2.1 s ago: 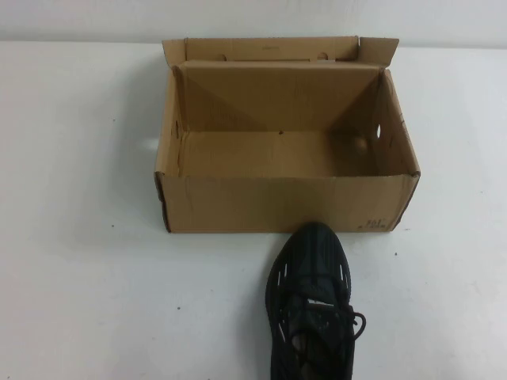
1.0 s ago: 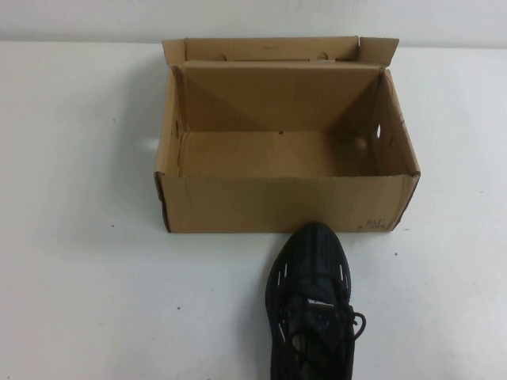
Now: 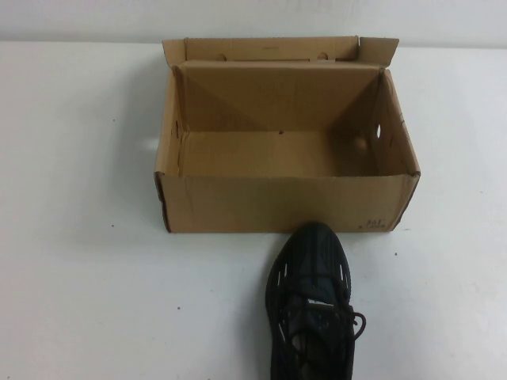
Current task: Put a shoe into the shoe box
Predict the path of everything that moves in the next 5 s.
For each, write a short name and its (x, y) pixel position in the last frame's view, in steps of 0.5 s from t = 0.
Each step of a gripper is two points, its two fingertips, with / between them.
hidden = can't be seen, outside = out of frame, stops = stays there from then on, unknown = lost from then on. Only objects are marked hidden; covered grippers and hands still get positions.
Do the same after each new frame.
black sneaker: (311, 313) (311, 313) (311, 313) (311, 313) (311, 313) (311, 313) (311, 313) (311, 313) (246, 303) (224, 234) (225, 192)
robot's left gripper: outside outside outside outside outside outside outside outside outside (22, 202)/(75, 240) (112, 190)/(150, 235)
robot's right gripper: outside outside outside outside (475, 279)/(475, 279) (395, 324)/(399, 314) (321, 333)/(335, 295) (315, 312)/(316, 309) (262, 273)/(263, 271) (247, 163)/(248, 162) (262, 125)/(263, 124)

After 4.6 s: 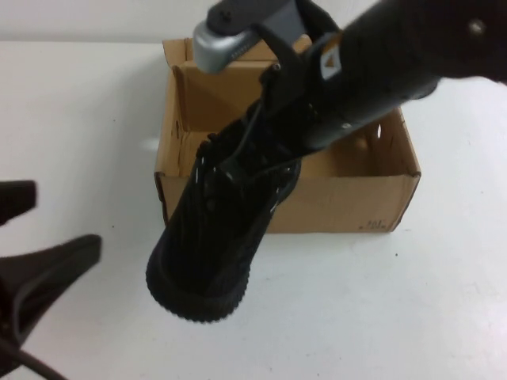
black sneaker: (222, 218) (226, 186) (230, 154) (249, 136) (235, 124) (233, 125) (235, 138) (237, 155) (202, 147) (189, 165) (204, 208)
robot's left gripper: (44, 199)/(93, 243) (116, 175)/(154, 218) (152, 136)/(188, 186) (180, 99)/(225, 138) (187, 99)/(232, 132) (195, 93)/(208, 103) (203, 102)/(205, 104) (208, 122)/(210, 124) (202, 103)/(204, 105) (142, 102)/(143, 104) (161, 146)/(161, 148)
robot's right gripper: (244, 155)/(246, 154) (260, 119)/(261, 118) (246, 84)/(247, 83) (267, 72)/(268, 71) (241, 59)/(242, 59) (249, 66)/(250, 66) (245, 68)/(246, 68) (216, 54)/(243, 40) (264, 2)/outside (307, 150)/(326, 100) (257, 200)/(275, 141)

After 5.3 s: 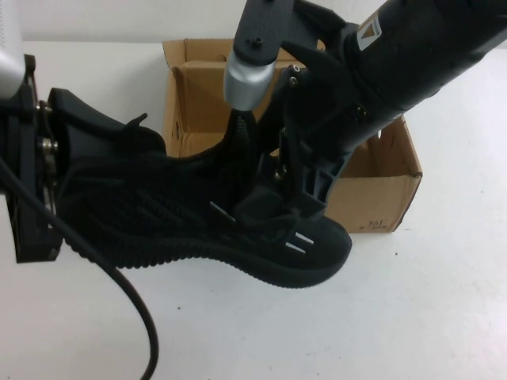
black sneaker: (200, 212) (195, 215) (209, 209) (295, 168) (288, 108) (291, 125) (280, 134) (275, 143) (273, 146) (273, 141) (272, 137)
robot's left gripper: (162, 154)/(163, 157) (160, 145)/(161, 147) (133, 87)/(171, 133) (119, 93)/(139, 112) (28, 138)/(28, 139) (23, 143)/(24, 144) (27, 146)/(27, 146) (27, 148)/(27, 148) (29, 155)/(29, 155) outside outside
robot's right gripper: (240, 213)/(256, 156) (231, 196)/(232, 190) (240, 195)/(241, 191) (313, 151)/(314, 147) (299, 89)/(300, 86) (301, 105)/(302, 102) (288, 118)/(289, 115) (284, 119)/(285, 116) (281, 111)/(294, 88) outside outside

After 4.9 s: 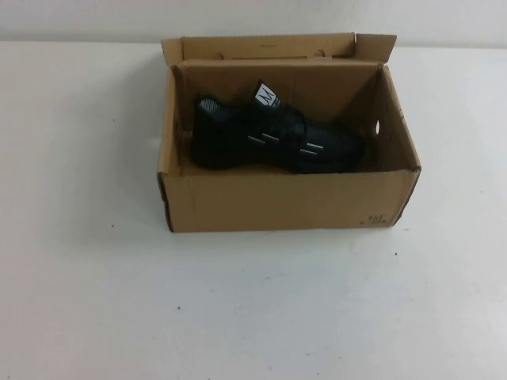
robot's left gripper: outside outside outside (1, 289)/(1, 290) (2, 291)/(2, 291) outside outside outside stops

